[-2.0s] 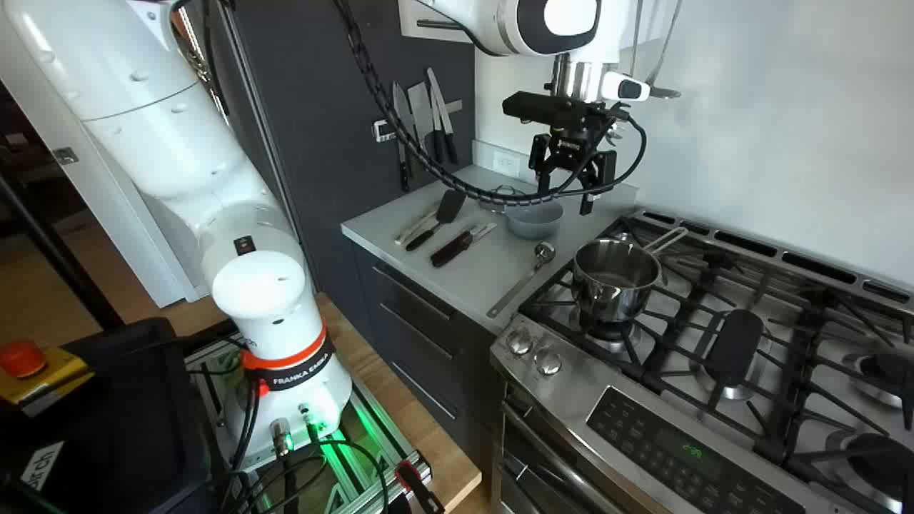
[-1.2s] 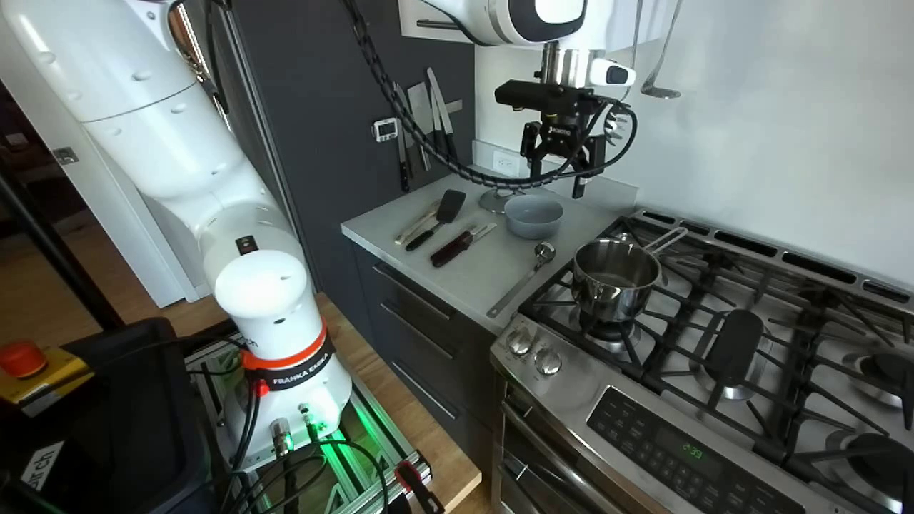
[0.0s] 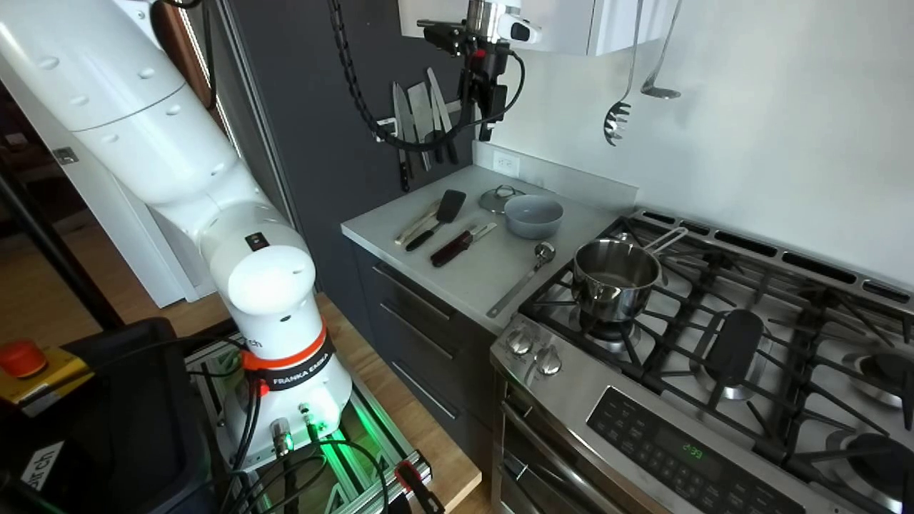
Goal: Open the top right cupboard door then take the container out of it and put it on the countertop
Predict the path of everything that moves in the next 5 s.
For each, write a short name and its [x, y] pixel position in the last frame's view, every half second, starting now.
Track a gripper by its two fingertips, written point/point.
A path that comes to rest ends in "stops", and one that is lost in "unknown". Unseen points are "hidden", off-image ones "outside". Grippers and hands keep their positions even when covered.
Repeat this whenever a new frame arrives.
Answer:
gripper: [485, 142]/[467, 128] [481, 115]/[467, 102] [455, 78]/[452, 61] [459, 69]/[461, 46] [462, 68]/[465, 44] [474, 58]/[480, 29] [479, 54]/[489, 22] [479, 59]/[491, 27] [481, 63]/[493, 31] [483, 65]/[495, 36] [482, 68]/[492, 43]

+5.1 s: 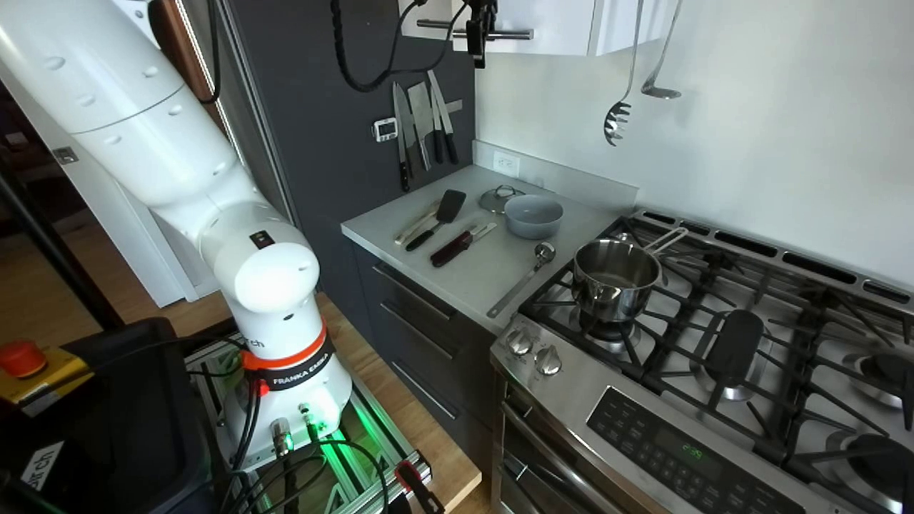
gripper: [482, 69]/[490, 44] [487, 72]/[488, 47] [487, 70]/[488, 45] [500, 69]/[496, 44] [522, 72]/[508, 48] [533, 77]/[515, 52] [541, 78]/[521, 53] [547, 79]/[527, 51] [560, 65]/[543, 30] [584, 58]/[570, 19] [587, 69]/[576, 27]

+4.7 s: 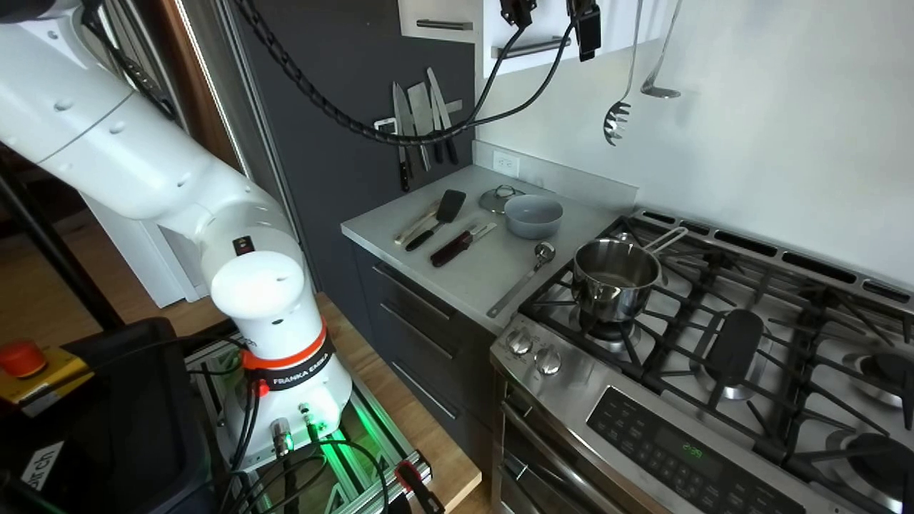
gripper: [588, 59]/[575, 18] [589, 74]/[582, 30] [592, 77]/[580, 36] [571, 82]/[543, 50] [504, 58]/[467, 32] [454, 17]/[413, 1] [441, 2]/outside outside outside outside outside

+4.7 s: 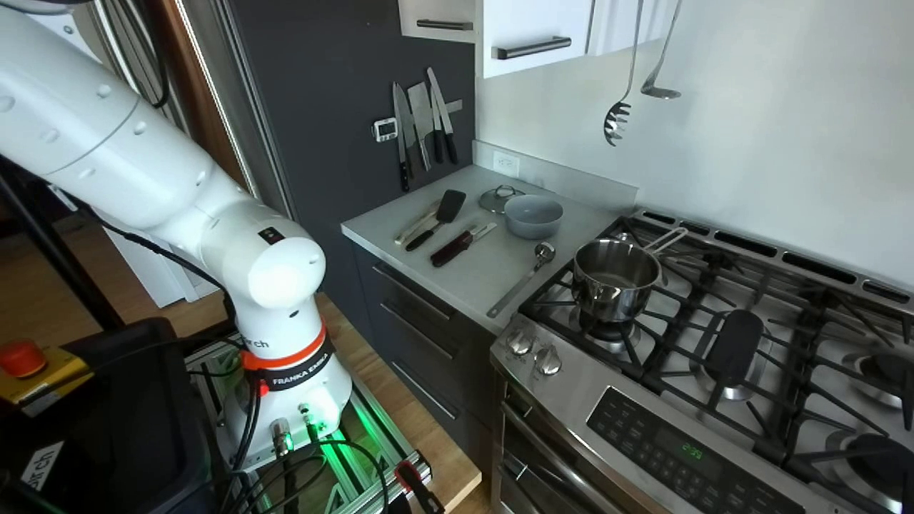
gripper: outside outside outside outside outside outside outside outside outside outside outside/[493, 0]

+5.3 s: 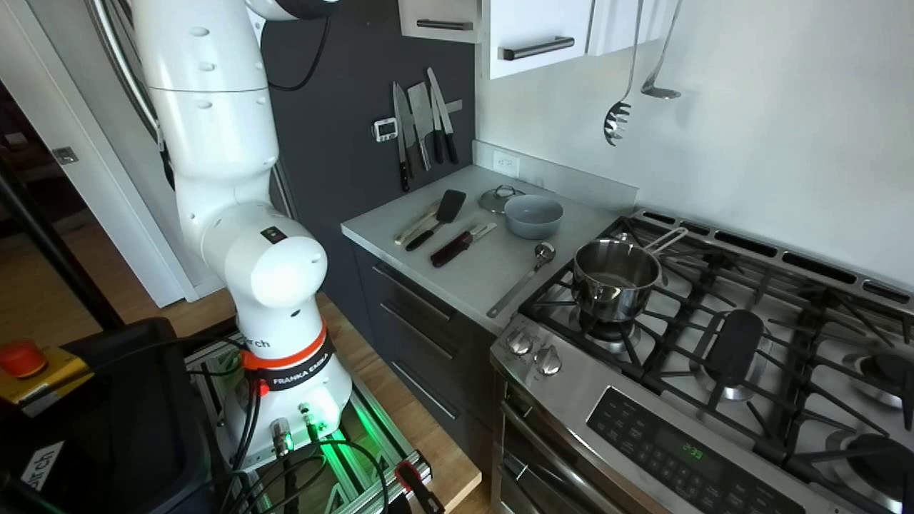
gripper: outside/[497, 4] outside outside outside outside outside outside outside outside/[518, 3] outside/[526, 3] [530, 2]/[527, 4]

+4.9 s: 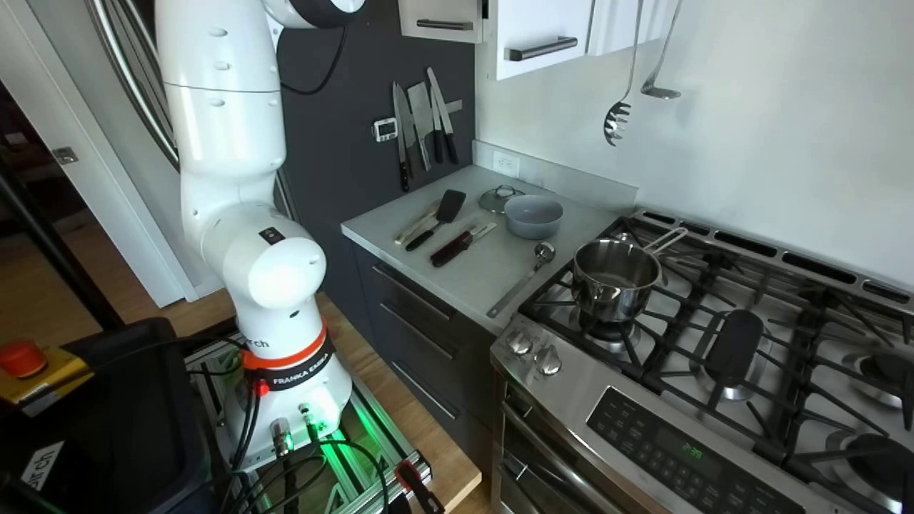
clear plastic container: hidden hidden hidden [463, 4] [451, 17] [436, 52] [432, 93] [433, 131] [434, 148] [434, 151] [433, 166]
gripper: [530, 3]/[528, 5] outside outside outside [431, 14]/[428, 15] [418, 50]/[415, 51] [413, 99]/[411, 99] [417, 140]/[415, 140] [418, 143]/[416, 143] [419, 144]/[417, 144] [419, 160]/[417, 160]

